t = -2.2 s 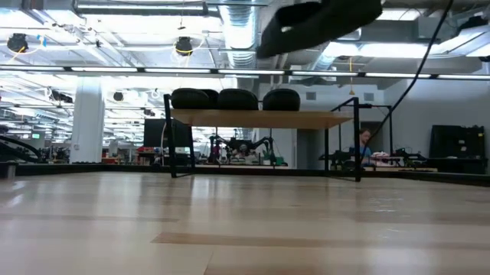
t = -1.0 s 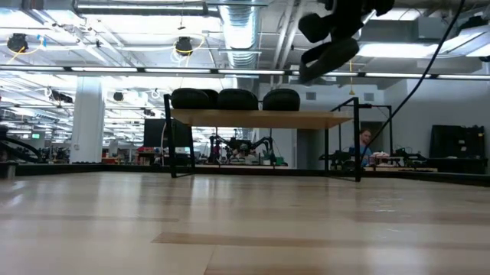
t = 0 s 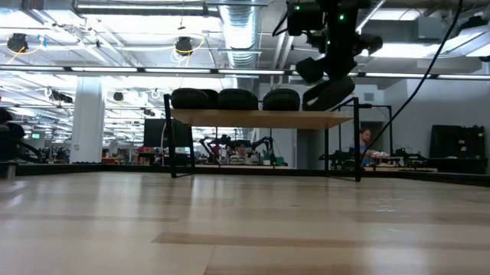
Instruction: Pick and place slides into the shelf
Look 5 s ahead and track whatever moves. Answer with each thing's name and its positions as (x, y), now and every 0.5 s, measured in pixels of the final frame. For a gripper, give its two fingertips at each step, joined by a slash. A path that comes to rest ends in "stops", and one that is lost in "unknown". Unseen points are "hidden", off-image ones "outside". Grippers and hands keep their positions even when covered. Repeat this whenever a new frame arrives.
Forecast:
black slide sandal: (328, 94) (322, 99) (322, 100) (322, 100) (322, 99) (322, 99) (322, 99) (322, 99) (321, 99) (318, 100) (318, 101)
robot's right gripper: (336, 85)/(336, 85) (329, 96)/(329, 96) (326, 98)/(332, 96) (327, 98)/(337, 93) (329, 71)/(337, 69) (338, 66)/(338, 66) (351, 89)/(351, 89) (339, 97)/(339, 97) (327, 106)/(327, 106) (326, 107)/(326, 107) (328, 88)/(328, 88)

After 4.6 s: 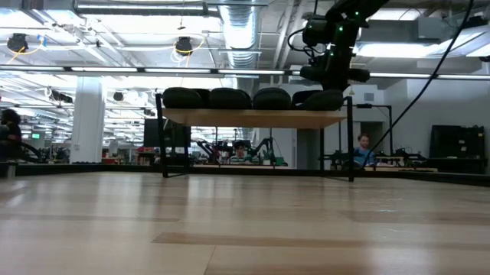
robot's right gripper: (328, 107)/(328, 107) (320, 80)/(320, 80) (304, 78)/(304, 78) (306, 97)/(306, 97) (309, 95)/(309, 95) (317, 85)/(317, 85) (327, 97)/(327, 97) (329, 78)/(329, 78) (334, 20)/(334, 20) outside outside

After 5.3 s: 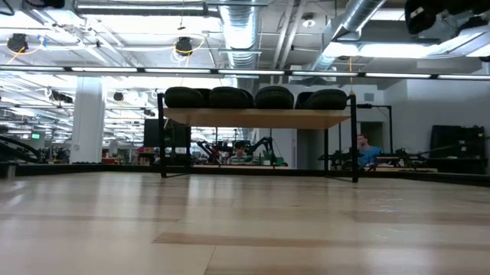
robot's left gripper: outside outside outside outside (64, 27)/(64, 27) stops
robot's right gripper: outside (425, 2)/(425, 2) (425, 37)/(425, 37) (415, 49)/(415, 49) (409, 56)/(409, 56) stops

